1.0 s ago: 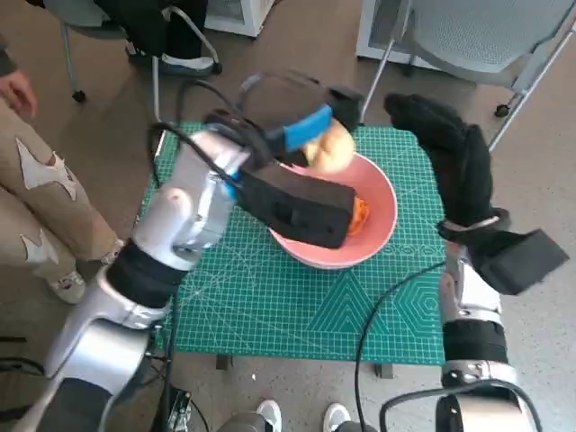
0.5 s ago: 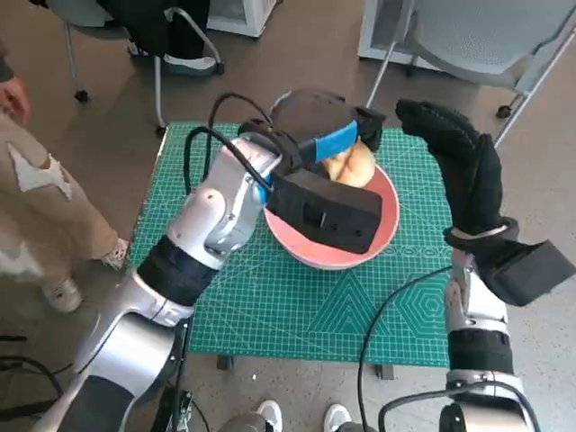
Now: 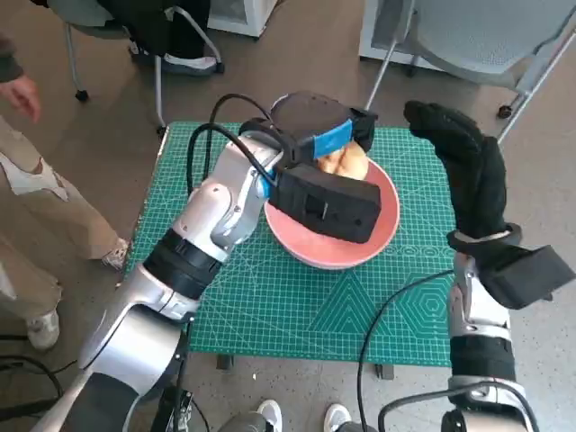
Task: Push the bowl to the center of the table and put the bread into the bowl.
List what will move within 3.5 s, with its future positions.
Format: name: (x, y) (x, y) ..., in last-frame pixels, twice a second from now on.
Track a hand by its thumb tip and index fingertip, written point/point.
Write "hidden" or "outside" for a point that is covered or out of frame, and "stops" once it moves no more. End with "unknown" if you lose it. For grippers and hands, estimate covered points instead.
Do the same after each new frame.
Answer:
round bread bun: (342, 163) (329, 196) (317, 229) (310, 224) (325, 233) stops
hand on the left: (326, 175)/(365, 148) (346, 152)/(349, 134) (366, 128)/(333, 120) (363, 112)/(333, 102) (318, 122)/(305, 5) (267, 145)/(256, 27) (257, 149)/(244, 30) (259, 151)/(247, 33)
hand on the right: (439, 147)/(407, 109) (439, 146)/(406, 108) (438, 146)/(406, 108) (436, 141)/(403, 103) (432, 126)/(397, 82) (421, 114)/(373, 63) (413, 110)/(362, 59) (411, 111)/(357, 60)

